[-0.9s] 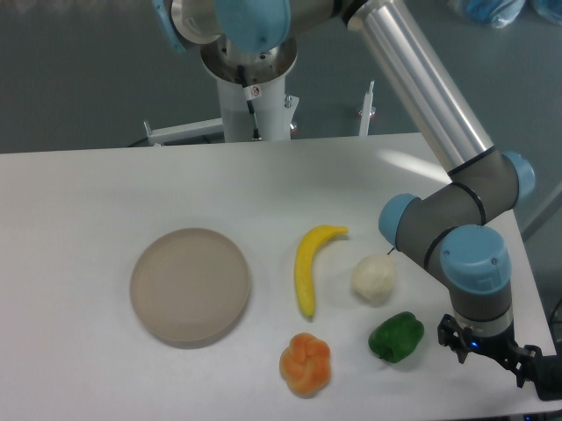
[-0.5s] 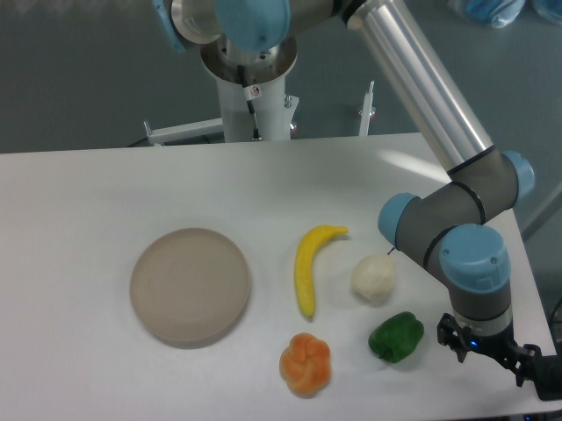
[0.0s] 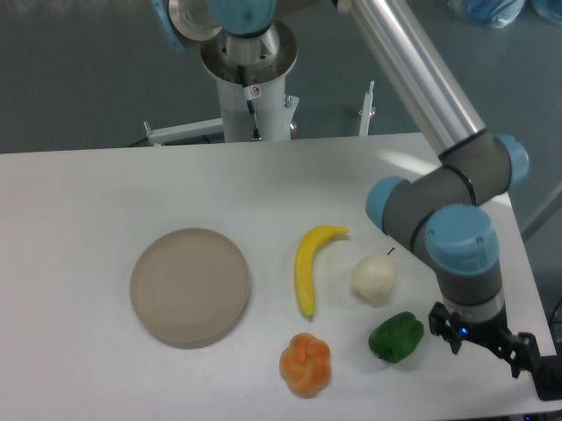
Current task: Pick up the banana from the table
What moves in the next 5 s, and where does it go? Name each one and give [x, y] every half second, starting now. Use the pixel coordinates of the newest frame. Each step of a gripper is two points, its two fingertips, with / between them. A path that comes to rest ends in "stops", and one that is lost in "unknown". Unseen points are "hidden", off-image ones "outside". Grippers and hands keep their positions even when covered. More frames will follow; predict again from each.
yellow banana: [310, 264] [310, 264] [310, 264] [310, 264] [310, 264] [310, 264] [310, 264] [311, 263] [341, 257] [379, 253] [404, 251]
gripper: [518, 375]/[461, 352] [483, 307]/[426, 288] [392, 271]/[342, 256] [345, 285]/[298, 270] [332, 273]/[289, 259] [322, 270]/[280, 256] [309, 268]/[293, 262] [308, 267]/[297, 263] [339, 257]/[328, 254] [390, 245]/[378, 241] [406, 256]/[395, 252]

